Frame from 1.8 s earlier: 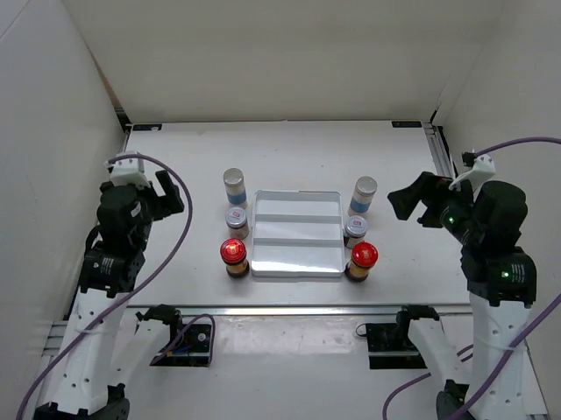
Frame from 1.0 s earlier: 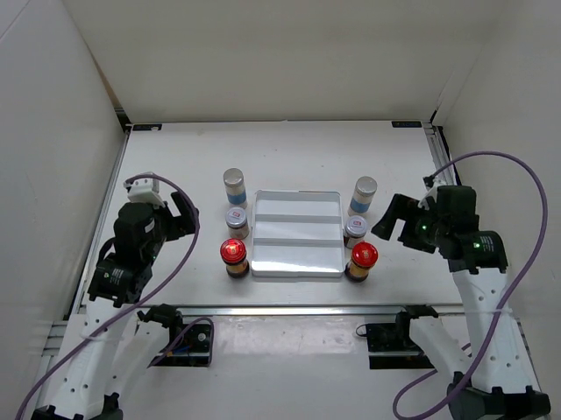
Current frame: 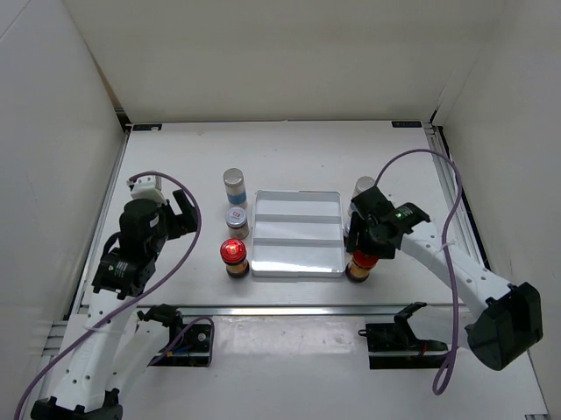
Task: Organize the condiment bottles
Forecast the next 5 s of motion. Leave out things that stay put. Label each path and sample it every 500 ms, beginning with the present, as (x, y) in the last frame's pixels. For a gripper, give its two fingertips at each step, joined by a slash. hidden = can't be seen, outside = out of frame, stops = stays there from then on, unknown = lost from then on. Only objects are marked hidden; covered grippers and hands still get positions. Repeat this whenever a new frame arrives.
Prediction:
red-lidded sauce jar: (361, 262) (367, 265) (352, 253) (339, 252) (333, 252) stops
red-lidded sauce jar: (235, 258) (235, 258) (235, 258) (235, 258) (235, 258) (235, 258) (235, 258) (235, 258) (235, 246) (249, 240) (268, 250)
robot's left gripper: (165, 217)/(196, 210) (165, 217)/(196, 210) (165, 217)/(196, 210) (165, 217)/(196, 211) (182, 221)/(211, 218) (220, 231)/(246, 238) (221, 238)/(248, 245) (227, 243)/(248, 250) (219, 241)/(242, 246) (244, 207)/(267, 212) (257, 233)/(280, 238)
robot's right gripper: (352, 251)/(376, 255) (358, 252)/(382, 256) (345, 239)/(370, 241) (324, 237)/(347, 236) (321, 240)/(352, 239) (330, 228)/(363, 229) (336, 238)/(369, 238) (342, 239)/(375, 239) (349, 242)/(383, 242) (352, 243)/(386, 244) (358, 243)/(393, 245)

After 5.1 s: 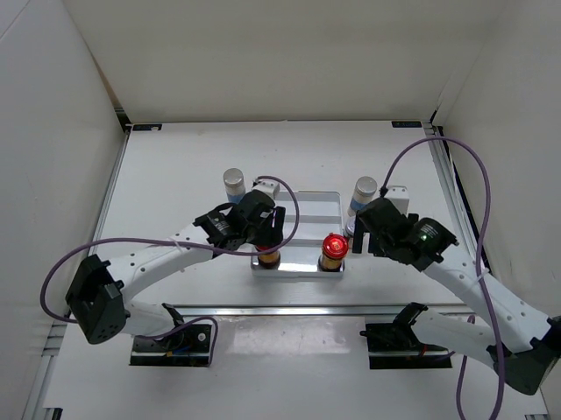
small white-lidded jar: (355, 232) (355, 232) (355, 232) (354, 214) (338, 221) (329, 223) stops
small white-lidded jar: hidden hidden (238, 223) (238, 223) (238, 223) (238, 223) (238, 223) (238, 223) hidden (235, 212) (280, 217)
robot's left gripper: (259, 232)/(281, 237) (259, 226)/(288, 233) (215, 179)/(248, 184) (196, 200)/(228, 205) (198, 198)/(229, 203) (202, 199)/(233, 206) (218, 213)/(246, 221) (226, 219)/(252, 228) (228, 220)/(247, 226) (223, 208)/(242, 213) (255, 200)/(264, 203)
robot's right gripper: (361, 242)/(396, 245) (350, 235)/(383, 238) (345, 229)/(372, 232) (346, 222)/(368, 223) (325, 213)/(347, 212) (315, 223)/(340, 221) (318, 209)/(350, 208) (330, 211)/(364, 209) (337, 222)/(370, 219) (340, 226)/(373, 223) (343, 230)/(376, 226)

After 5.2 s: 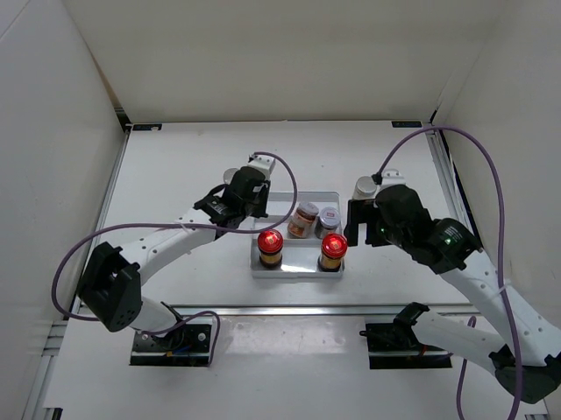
small white-lidded jar: (303, 220) (309, 222) (309, 222) (310, 222) (310, 222) (309, 222) (304, 221) (280, 217) hidden hidden hidden
robot's left gripper: (264, 202)/(264, 202) (260, 204)/(278, 209) (294, 190)/(319, 200) (301, 206)/(322, 212) (300, 209)/(320, 214) (300, 215)/(319, 219) (300, 215)/(317, 218) (272, 204)/(292, 210) (257, 203)/(278, 208) (256, 206)/(278, 210) (256, 210)/(279, 215)
robot's right gripper: (346, 231)/(379, 228) (348, 235)/(382, 231) (348, 238)/(382, 235) (351, 243)/(385, 240) (351, 243)/(385, 240) (352, 244)/(385, 241) (352, 245)/(385, 242) (351, 247)/(384, 243) (348, 248)/(381, 244) stops

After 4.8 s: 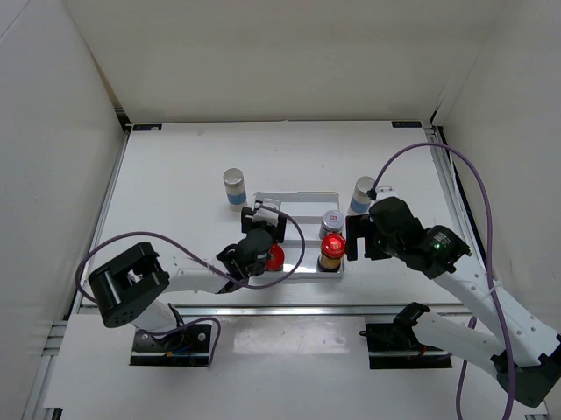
small white-lidded jar: hidden hidden (274, 224) (280, 224) (289, 225) (291, 225) (291, 225) (291, 225) (282, 225) (273, 225) (269, 225)
robot's left gripper: (258, 210)/(280, 214) (255, 214)/(277, 219) (254, 205)/(276, 210) (255, 202)/(280, 206) (253, 181)/(284, 186) (183, 155)/(218, 155) (165, 182)/(200, 178) (156, 183)/(192, 177) stops
robot's right gripper: (346, 248)/(378, 244) (346, 248)/(378, 244) (347, 248)/(375, 244) (346, 249)/(375, 244) (347, 248)/(379, 243) (344, 198)/(371, 196) (310, 202)/(310, 202) (311, 214)/(311, 214) (296, 224)/(296, 224) (285, 223)/(300, 220) (344, 171)/(376, 173)

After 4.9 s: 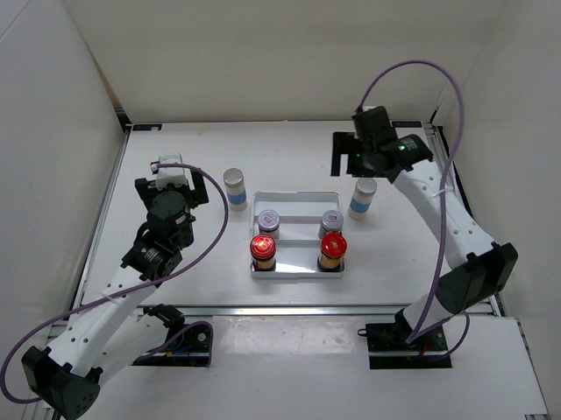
silver-capped shaker with blue label: (362, 197) (362, 197) (367, 201) (353, 193) (335, 194) (328, 196) stops
robot's left gripper: (157, 181)/(192, 175) (159, 182)/(193, 176) (159, 182)/(194, 176) (163, 181)/(198, 177) (165, 182)/(199, 178) (166, 182)/(200, 178) (187, 183)/(219, 185) (209, 185)/(239, 189) (219, 174)/(247, 175) (218, 180)/(242, 181) (217, 176)/(237, 176)
robot's right gripper: (334, 171)/(367, 172) (352, 183)/(382, 186) (358, 187)/(377, 190) (354, 171)/(375, 173) (325, 185)/(345, 183) (320, 186)/(339, 185) (324, 199)/(355, 195) (362, 224)/(397, 223) (368, 238)/(403, 240) stops

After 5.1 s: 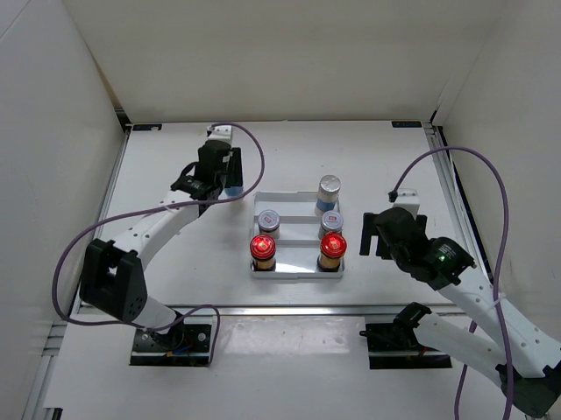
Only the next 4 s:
silver-capped shaker with blue label: (231, 181) (271, 176) (273, 193) stops
robot's left gripper: (217, 172)/(237, 172) (252, 162)/(272, 165) (261, 180)/(280, 185) (257, 180)/(284, 187) (210, 156)/(244, 162) (177, 194)/(212, 200) (148, 203)/(184, 199) (147, 207)/(182, 199) (149, 218)/(177, 208)
robot's right gripper: (366, 240)/(401, 242) (364, 241)/(399, 242) (364, 243)/(399, 243) (363, 243)/(398, 244) (365, 243)/(400, 244) (365, 242)/(400, 243) (373, 239)/(408, 243) (368, 249)/(404, 251) (378, 250)/(414, 256)

